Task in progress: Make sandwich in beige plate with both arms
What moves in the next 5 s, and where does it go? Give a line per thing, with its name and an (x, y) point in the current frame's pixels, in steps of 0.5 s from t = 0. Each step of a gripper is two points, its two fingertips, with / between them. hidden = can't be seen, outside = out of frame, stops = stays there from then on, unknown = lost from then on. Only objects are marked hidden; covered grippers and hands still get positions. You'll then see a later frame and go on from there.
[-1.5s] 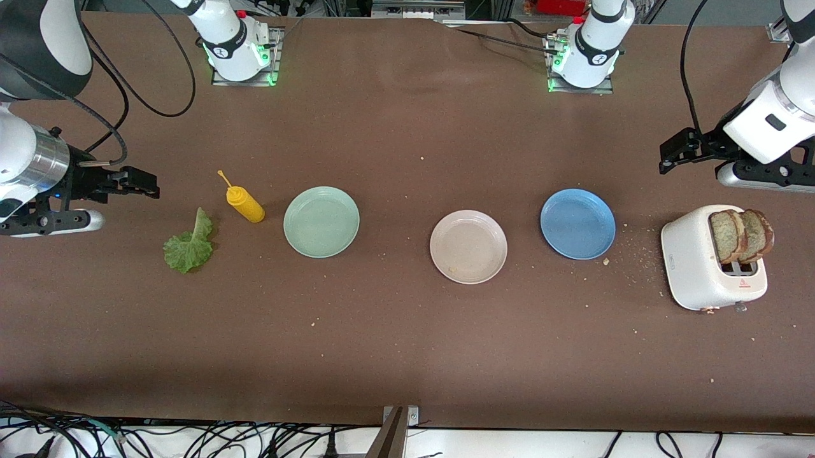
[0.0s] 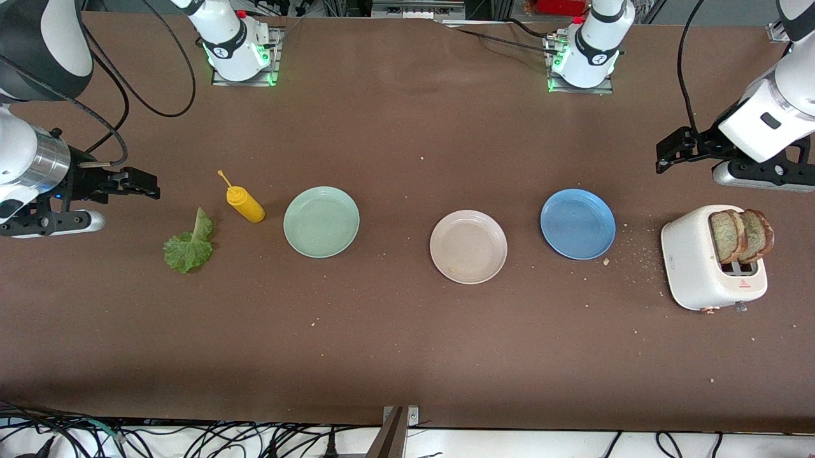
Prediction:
robot's left gripper: (659, 168)/(711, 174) (661, 169)/(713, 174) (661, 168)/(713, 174) (661, 168)/(713, 174) (661, 168)/(713, 174) (660, 168)/(711, 174) (660, 167)/(711, 173) (660, 168)/(712, 173) (660, 168)/(712, 173) (666, 177)/(715, 180) (687, 189)/(735, 194)

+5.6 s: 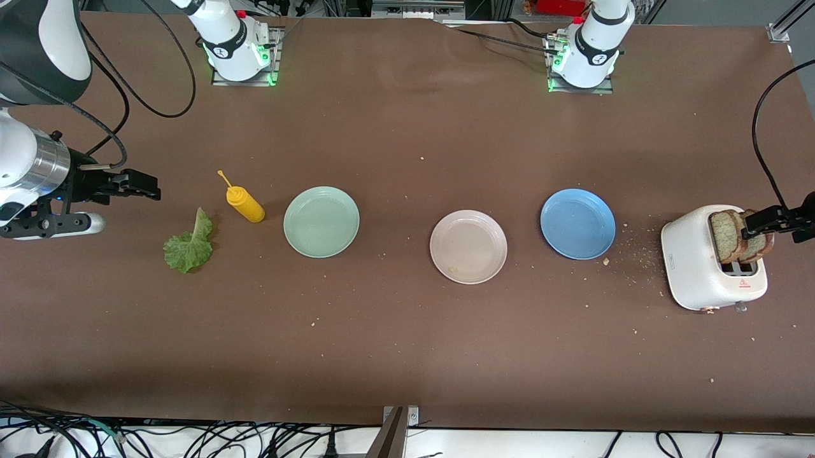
bread slice: (727, 237) (727, 237) (727, 237) (729, 236) (723, 232) (687, 223) (584, 223) (540, 232) (496, 241) (472, 246) (469, 246)
robot's left gripper: (745, 235)/(792, 238) (719, 233)/(764, 236) (718, 232)/(752, 235) (730, 234)/(736, 234) (759, 215)/(764, 215) (703, 213)/(707, 214) (591, 215)/(594, 216) (530, 222)/(532, 223) (497, 237)/(498, 238) (483, 243)/(484, 244) (481, 240)/(494, 252)
robot's right gripper: (110, 200)/(157, 196) (110, 200)/(157, 196) (110, 200)/(157, 196) (111, 200)/(157, 196) (110, 200)/(157, 196) (110, 200)/(157, 195) (113, 209)/(157, 191) (141, 218)/(167, 187) (165, 221)/(173, 184) (198, 231)/(194, 194) (217, 232)/(209, 197)

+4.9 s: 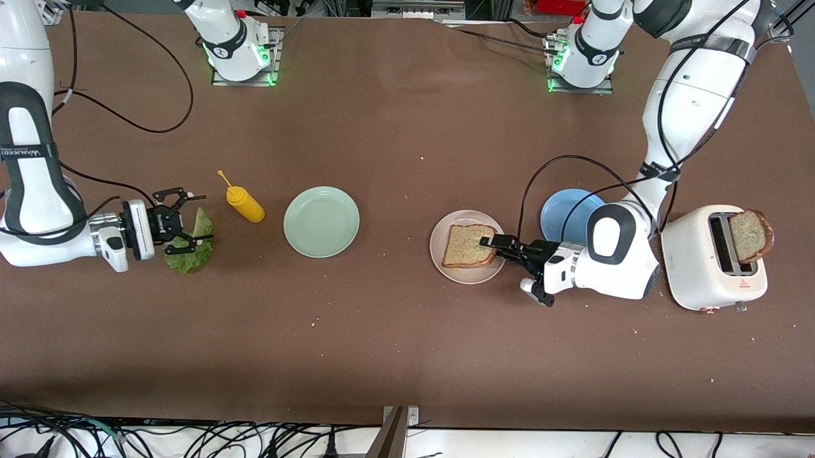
yellow mustard bottle: (244, 202) (244, 202) (244, 202) (244, 202) (244, 202) (247, 204) (262, 217) (296, 224) (341, 227) (365, 217) (394, 210)
robot's left gripper: (481, 241)/(490, 249) (491, 240)/(508, 258) (498, 231)/(524, 249) (540, 220)/(579, 236) (616, 214)/(664, 227) (642, 206)/(696, 218) (643, 206)/(698, 218) (646, 207)/(700, 218) (674, 211)/(729, 219) stops
robot's right gripper: (213, 232)/(206, 197) (227, 229)/(217, 195) (231, 224)/(220, 191) (239, 217)/(229, 185) (245, 213)/(234, 182) (255, 208)/(250, 191) (269, 220)/(267, 212) (295, 229)/(295, 227) (339, 232)/(339, 230) (371, 221)/(371, 219) (397, 215)/(398, 214)

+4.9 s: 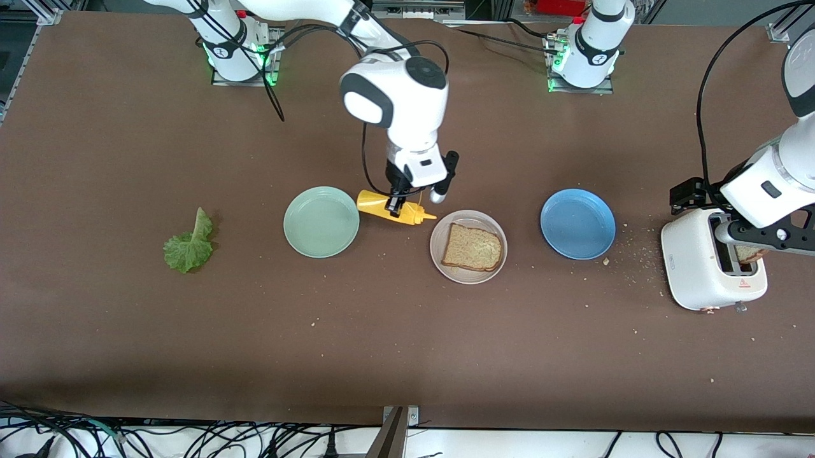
yellow mustard bottle: (392, 209) (403, 221) (405, 225) (400, 229) (353, 237) (281, 238) (243, 218) (238, 195) (247, 192) (253, 196) (253, 201)
robot's right gripper: (394, 215)/(394, 213) (406, 225)/(407, 224) (411, 233)/(411, 232) (407, 234)/(408, 232) (355, 236)/(356, 234) (273, 238)/(273, 236) (251, 217)/(251, 215) (245, 194)/(244, 192) (253, 191)/(253, 190) (260, 195)/(259, 193) (258, 208)/(253, 189)

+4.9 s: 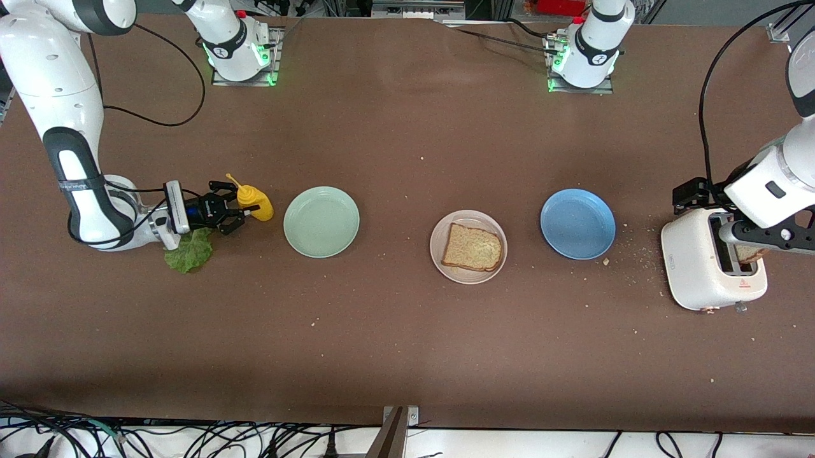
green lettuce leaf: (190, 246) (190, 246) (190, 246) (190, 246) (190, 246) (190, 246) (190, 246) (191, 246) (197, 246) (216, 243) (238, 240)
robot's right gripper: (260, 204)/(256, 190) (231, 227)/(222, 194) (177, 240)/(173, 204) (108, 231)/(129, 198) (100, 237)/(141, 223) (152, 232)/(188, 226) (184, 233)/(217, 231) (191, 234)/(208, 232) (201, 233)/(201, 233) (179, 242)/(180, 242) (177, 237)/(178, 237)

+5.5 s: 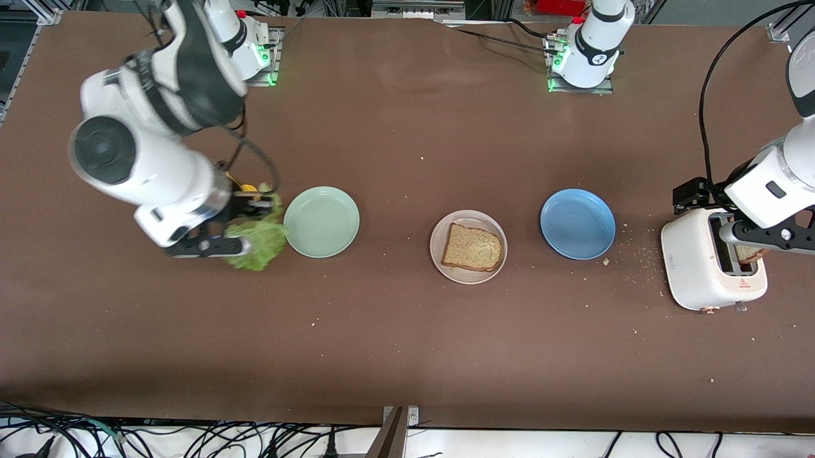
green lettuce leaf: (257, 238) (366, 226) (464, 223) (464, 234) (464, 244) stops
robot's left gripper: (678, 209)/(732, 216) (678, 209)/(733, 216) (685, 210)/(740, 216) (685, 210)/(739, 216) (685, 210)/(739, 216) (685, 210)/(739, 216) (685, 210)/(739, 216) (733, 216)/(786, 217) (765, 242)/(813, 241) (743, 237)/(783, 239) (746, 236)/(761, 237)
robot's right gripper: (259, 215)/(260, 215) (406, 196)/(406, 196) (475, 213)/(475, 213) (470, 236)/(470, 237) (470, 236)/(471, 238) (463, 227)/(476, 246) (405, 218)/(429, 246) (288, 212)/(327, 225) (170, 223)/(217, 222) (128, 214)/(171, 210) (136, 207)/(180, 200)

